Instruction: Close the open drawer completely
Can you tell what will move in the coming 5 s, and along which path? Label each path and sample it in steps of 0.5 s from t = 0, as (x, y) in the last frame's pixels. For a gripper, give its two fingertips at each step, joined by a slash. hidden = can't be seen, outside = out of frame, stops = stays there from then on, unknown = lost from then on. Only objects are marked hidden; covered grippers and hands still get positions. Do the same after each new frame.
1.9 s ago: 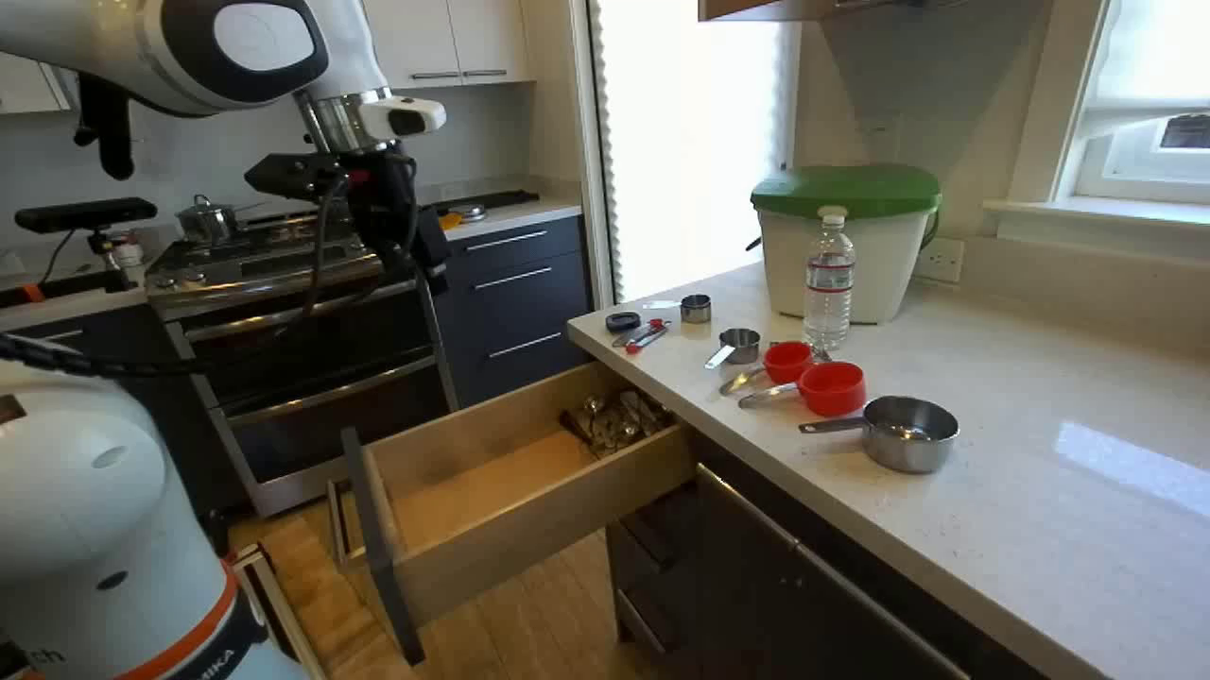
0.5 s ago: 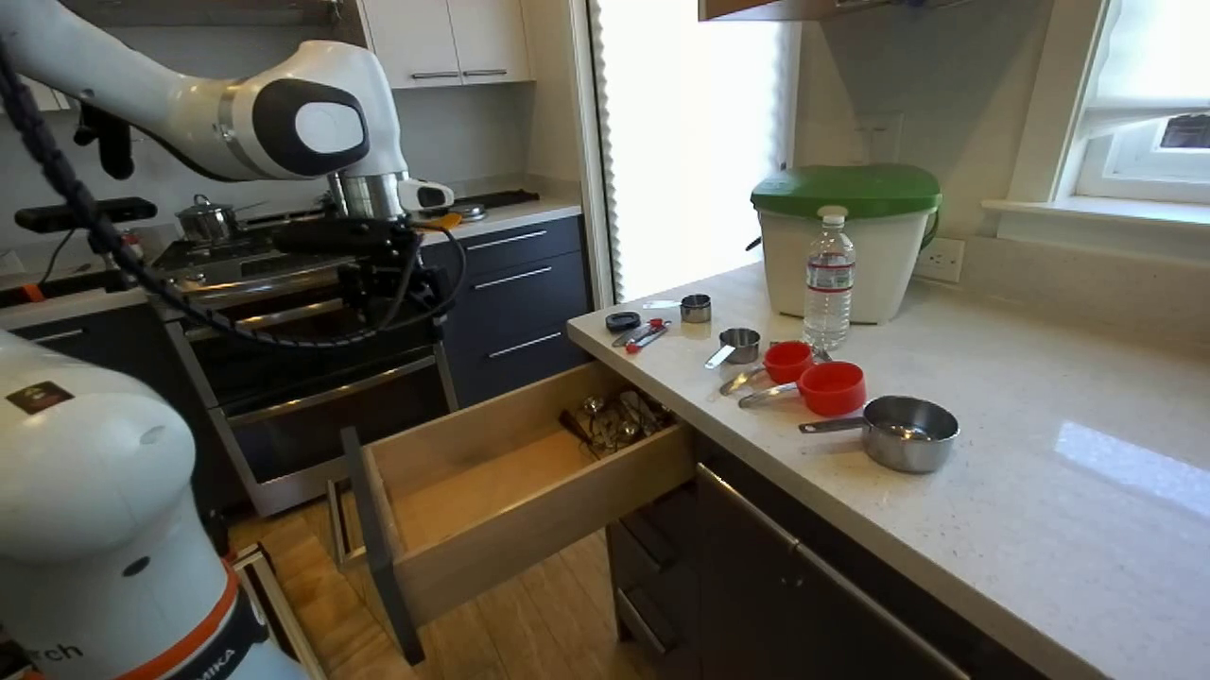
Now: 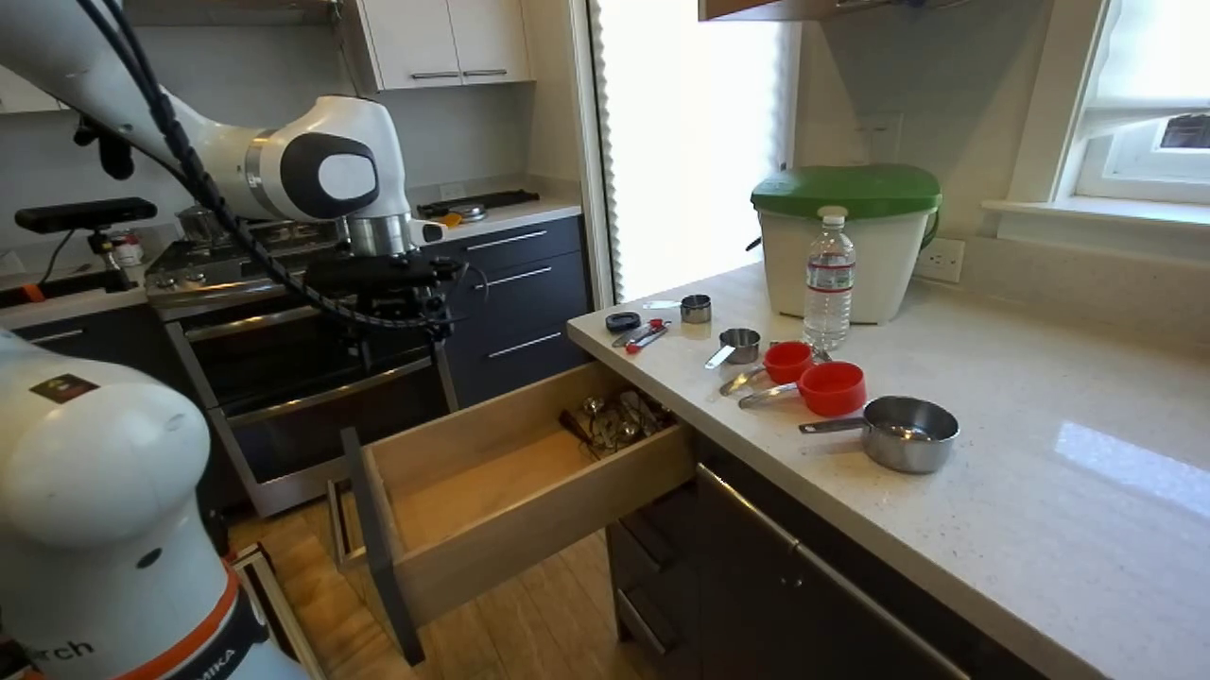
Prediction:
wooden drawer with dark front: (522, 484) (522, 484) (522, 484) (522, 484) (522, 484) (522, 484) (522, 483) (531, 480) (558, 470) (602, 450) (645, 431)
gripper: (435, 364)/(373, 369) (430, 374)/(365, 381) (418, 375)/(353, 383) (368, 402)/(328, 407) (331, 437)/(330, 437) (319, 454)/(318, 454) (327, 453)/(327, 453) (342, 452)/(342, 452) (378, 444)/(378, 444) (437, 426)/(437, 426) (491, 416)/(491, 416)

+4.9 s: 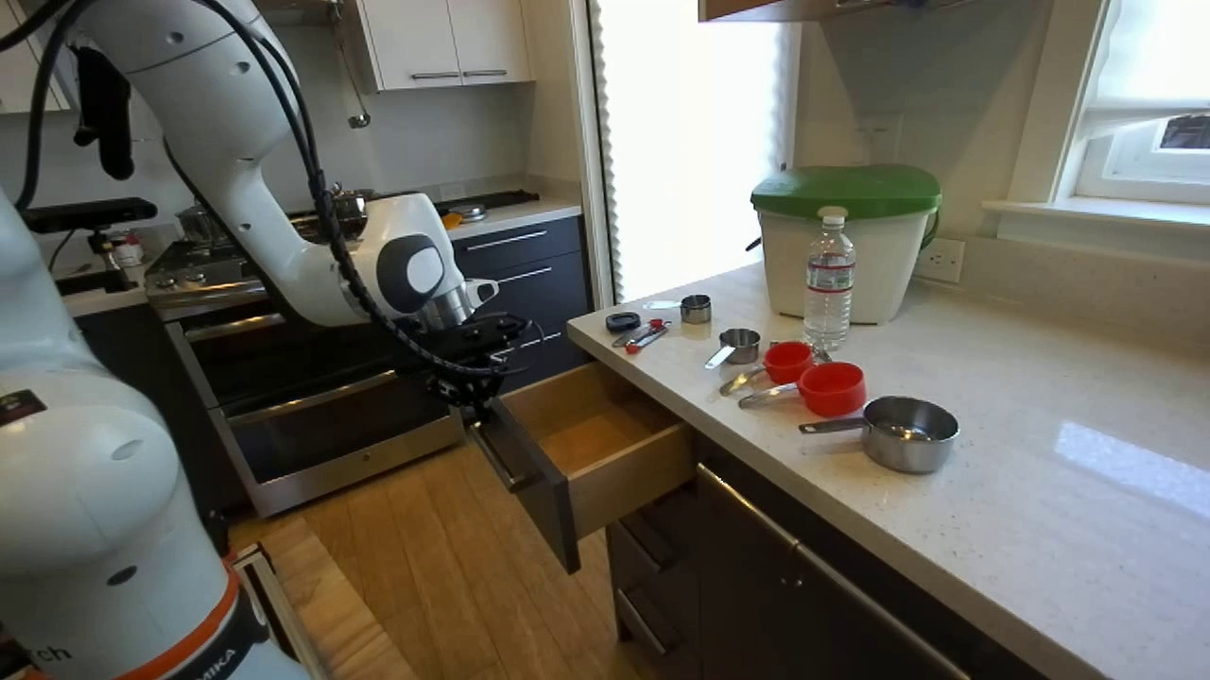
wooden drawer with dark front: (641, 433) (672, 419) (681, 416) (681, 415) (686, 412) (705, 404) (722, 396) (732, 392) stops
gripper: (486, 419)/(485, 419) (521, 401)/(521, 401) (523, 412)/(522, 412) (528, 405)/(528, 405) (544, 397)/(544, 397) (567, 392)/(567, 392) (589, 385)/(589, 386) (605, 386)/(605, 386) (607, 383)/(607, 383) (597, 376)/(597, 376) (567, 378)/(567, 378)

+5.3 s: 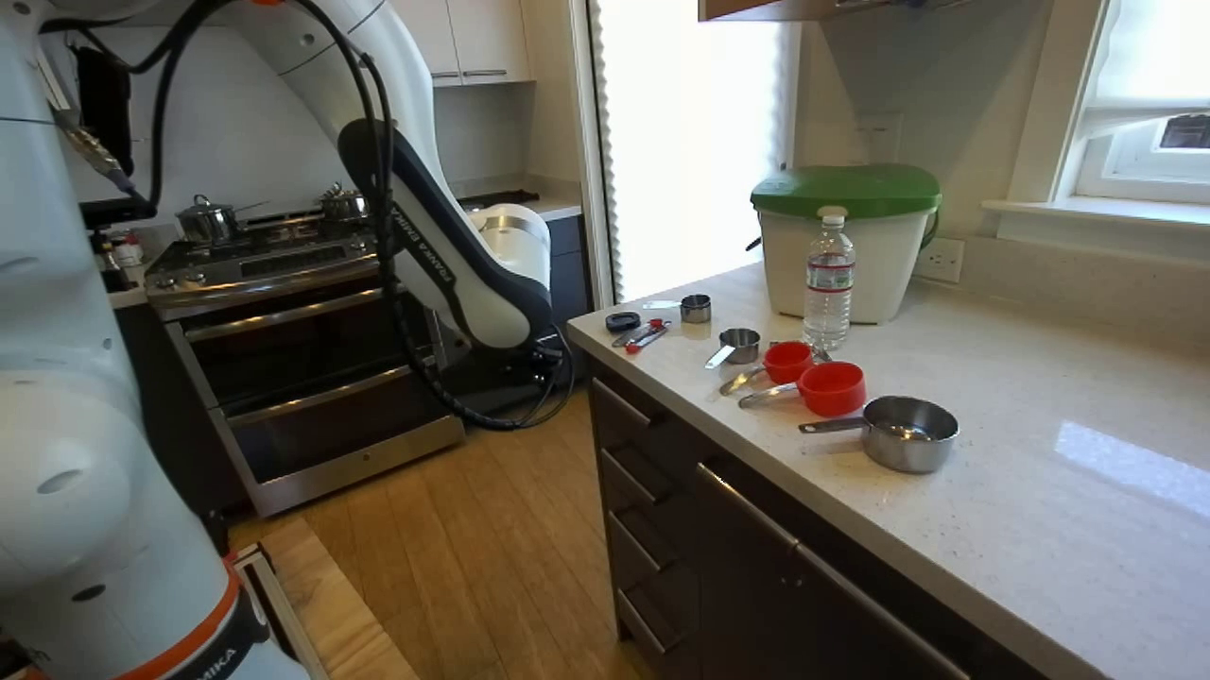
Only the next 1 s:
gripper: (552, 391)/(552, 391) (561, 413)/(535, 420) (555, 401)/(505, 408)

